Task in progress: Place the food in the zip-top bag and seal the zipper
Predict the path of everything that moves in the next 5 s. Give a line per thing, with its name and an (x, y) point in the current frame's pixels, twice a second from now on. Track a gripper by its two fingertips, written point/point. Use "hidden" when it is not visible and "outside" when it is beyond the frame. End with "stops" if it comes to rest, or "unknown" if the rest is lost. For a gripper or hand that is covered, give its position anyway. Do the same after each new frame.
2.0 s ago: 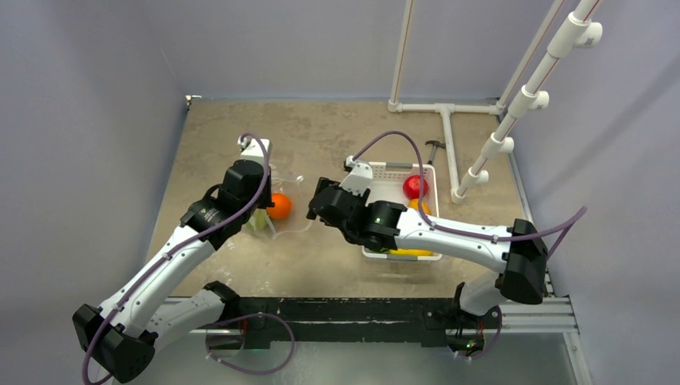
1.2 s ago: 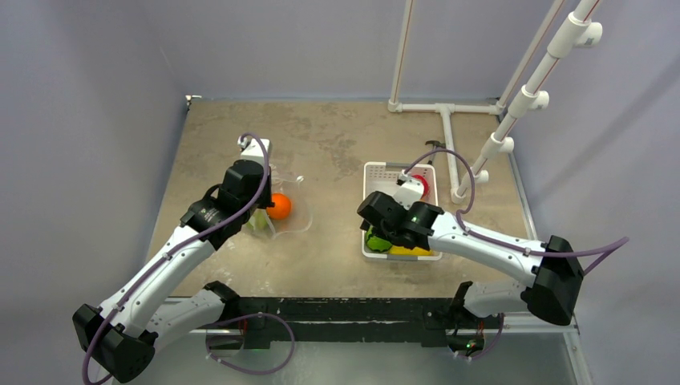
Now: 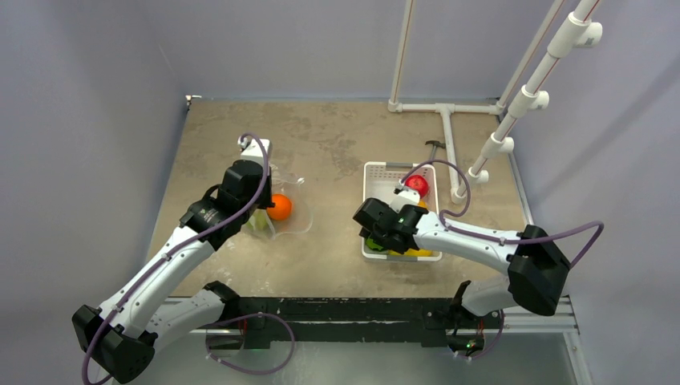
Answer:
green toy watermelon: (378, 239) (378, 237) (362, 211) (346, 186) (303, 200) (285, 207) (280, 218) stops
robot's right gripper: (369, 231)/(391, 242) (373, 230)/(390, 239) (367, 208)/(385, 217) (344, 185)/(362, 190) (298, 200)/(317, 199) (278, 208)/(296, 206) (269, 209)/(296, 207) (283, 200)/(312, 201) (335, 188)/(363, 196) (376, 180)/(402, 192) (395, 176)/(420, 189)

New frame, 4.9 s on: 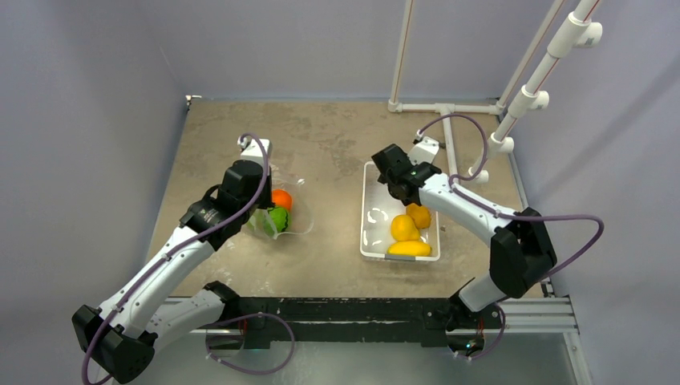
red apple: hidden hidden hidden hidden hidden (332, 181) (303, 198) (286, 202) hidden (277, 190) (276, 191)
robot's right gripper: (393, 176)/(417, 190) (400, 176)/(424, 189) (403, 183)/(424, 193) (407, 178)/(422, 185) (378, 163)/(397, 169) (322, 183)/(340, 180) (293, 213)/(310, 205) (278, 211)/(296, 203) (272, 198)/(291, 193) (269, 196)/(298, 191) (276, 187)/(305, 185)

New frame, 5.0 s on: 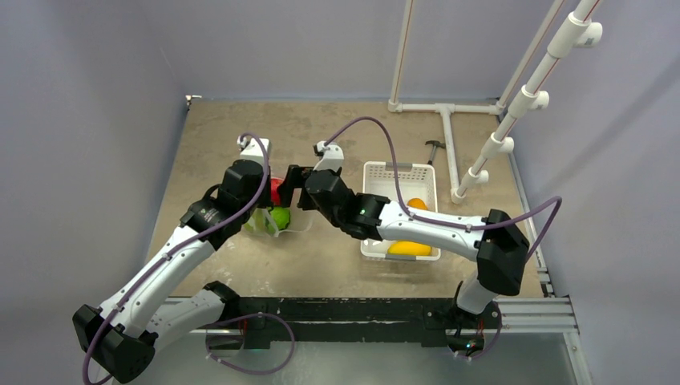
clear zip-top bag: (275, 205) (275, 205) (275, 205) (274, 206) (281, 202) (290, 200) (302, 213) (297, 206) (279, 206) (274, 211) (277, 212)
green toy watermelon: (277, 218) (277, 218) (277, 218) (274, 218) (284, 213) (293, 211) (295, 219) (288, 205) (264, 204) stops
red apple: (276, 191) (278, 191) (278, 191) (279, 192) (291, 184) (302, 181) (311, 195) (311, 194) (288, 201) (284, 205) (284, 206)
round orange: hidden hidden hidden hidden hidden hidden (315, 209) (299, 195) (272, 194) (266, 198) (266, 200)
light green pear: (257, 219) (257, 219) (257, 219) (257, 220) (277, 220) (295, 223) (310, 234) (302, 225) (273, 225) (271, 230) (271, 232)
robot's right gripper: (279, 188)/(307, 188) (295, 212)/(319, 214) (296, 211)/(312, 213) (298, 212)/(298, 212) (303, 192)/(303, 192) (314, 189)/(314, 189) (328, 185)/(328, 185) (329, 190)/(329, 190) (314, 192)/(314, 192) (309, 193)/(310, 193) (311, 181)/(330, 183)

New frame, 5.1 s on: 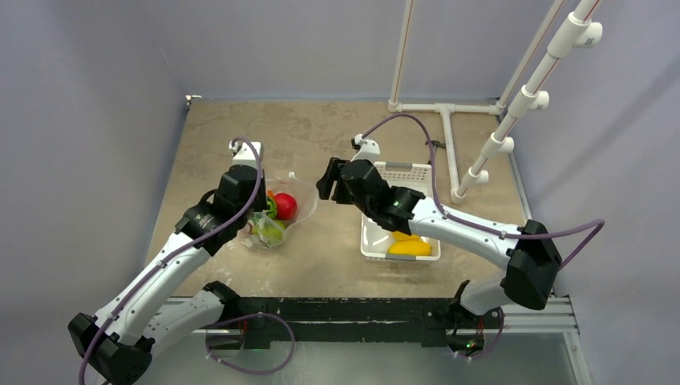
yellow bell pepper: (405, 228) (405, 228) (405, 228) (405, 227) (403, 226) (402, 224) (398, 216) (391, 194) (358, 178) (309, 197) (302, 205)
robot's right gripper: (319, 182)/(339, 185) (351, 204)/(376, 213) (375, 202)/(402, 218) (387, 204)/(413, 222) (390, 216)/(415, 233) (391, 220)/(410, 233) (391, 214)/(404, 223) (383, 187)/(399, 196) (353, 171)/(369, 172) (301, 210)/(314, 202) (286, 222)/(298, 214)

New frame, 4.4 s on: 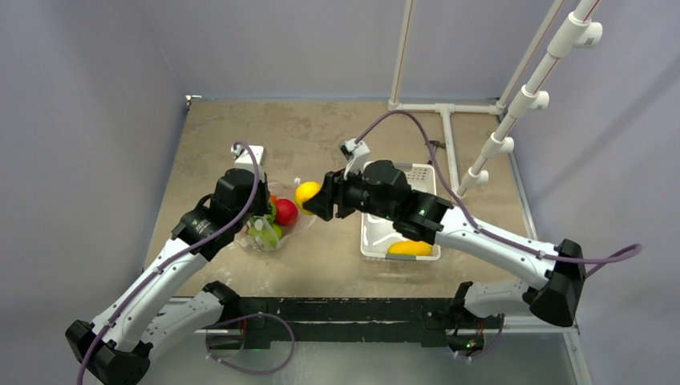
yellow bell pepper: (310, 196) (303, 204) (295, 212) (288, 220) stops
long yellow mango: (409, 249) (409, 249) (409, 249) (409, 249) (409, 249) (409, 249) (409, 249) (406, 247) (400, 244) (391, 225) (389, 222)
white plastic basket: (401, 212) (401, 212) (401, 212) (401, 212) (401, 212) (401, 212) (401, 212) (398, 209) (394, 205) (383, 189) (382, 188)
robot's right gripper: (307, 203)/(320, 196) (287, 221)/(299, 213) (280, 215)/(293, 209) (277, 210)/(300, 201) (294, 189)/(320, 186) (344, 192)/(371, 199) (361, 202)/(379, 207) (358, 209)/(366, 211) (359, 202)/(359, 202) (347, 183)/(348, 183) (345, 169)/(363, 174)

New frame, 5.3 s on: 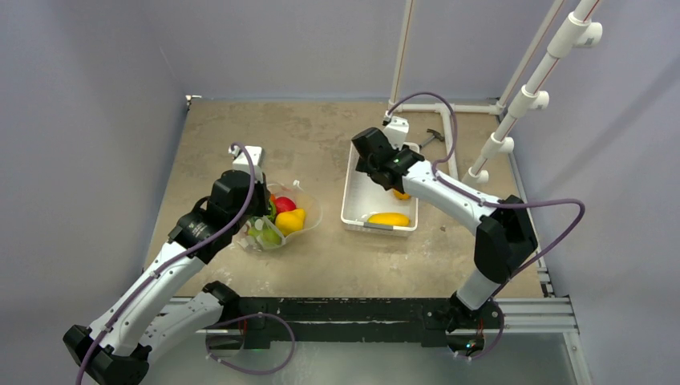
orange-brown oval fruit: (402, 186) (401, 186) (400, 186) (400, 185) hidden (341, 163) (302, 192) (289, 198) (283, 200) stops
robot's right gripper: (367, 162)/(388, 168) (381, 168)/(404, 174) (387, 180)/(411, 185) (395, 185)/(408, 187) (391, 170)/(405, 173) (338, 170)/(354, 169) (302, 203)/(316, 196) (291, 211)/(304, 203) (278, 211)/(304, 197) (290, 198)/(319, 189) (326, 204)/(355, 206)

